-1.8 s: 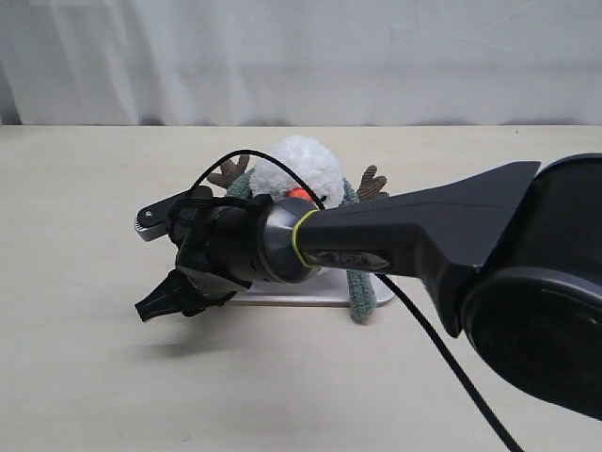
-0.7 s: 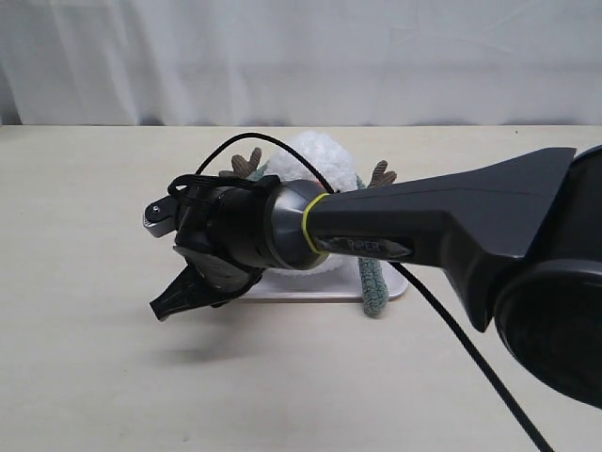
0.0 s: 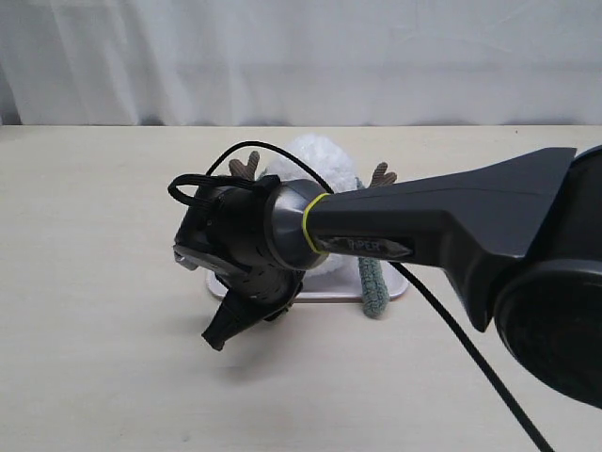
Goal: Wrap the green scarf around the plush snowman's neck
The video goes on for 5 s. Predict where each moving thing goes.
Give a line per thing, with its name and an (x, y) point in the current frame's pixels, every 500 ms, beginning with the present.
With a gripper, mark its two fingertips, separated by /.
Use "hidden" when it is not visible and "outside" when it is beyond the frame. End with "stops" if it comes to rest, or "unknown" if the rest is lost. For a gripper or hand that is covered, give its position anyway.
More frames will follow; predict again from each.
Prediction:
green scarf: (314, 241) (317, 243) (318, 243) (318, 244) (318, 244) (318, 245) (317, 245) (317, 245) (320, 245) (325, 244) (330, 247)
robot's right gripper: (280, 303)/(283, 300) (312, 306)/(314, 302) (312, 308)/(314, 304) (288, 326)/(314, 294) (229, 309)/(266, 275) (214, 312)/(264, 281) (230, 303)/(275, 279) (246, 301)/(272, 286) (285, 289)/(288, 287) (312, 282)/(315, 279) (334, 301)/(337, 298)

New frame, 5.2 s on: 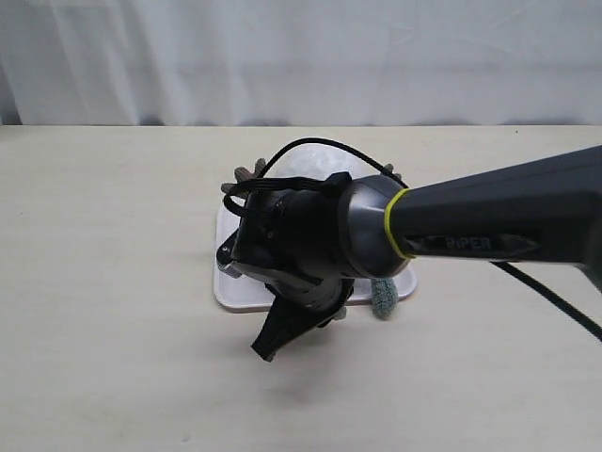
green scarf: (332, 250) (332, 252) (332, 253) (330, 250) (329, 250) (329, 250) (329, 250) (329, 249) (328, 249) (319, 252) (314, 252)
robot's right gripper: (326, 305)/(329, 301) (324, 318)/(326, 315) (321, 332)/(339, 308) (357, 324)/(391, 291) (352, 272)/(403, 258) (359, 275)/(405, 260) (362, 285)/(393, 273) (373, 282)/(376, 280) (369, 280)/(373, 279) (345, 297)/(348, 296) (327, 290)/(331, 289)

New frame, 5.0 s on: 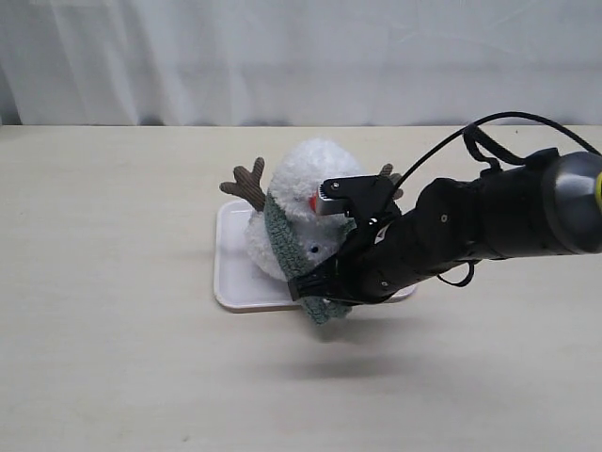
robot's right gripper: (327, 290)/(331, 289) (311, 305)/(348, 297) (312, 335)/(362, 321) (335, 326)/(369, 316) (379, 323)/(417, 307) (471, 229)/(490, 219) outside outside outside outside outside

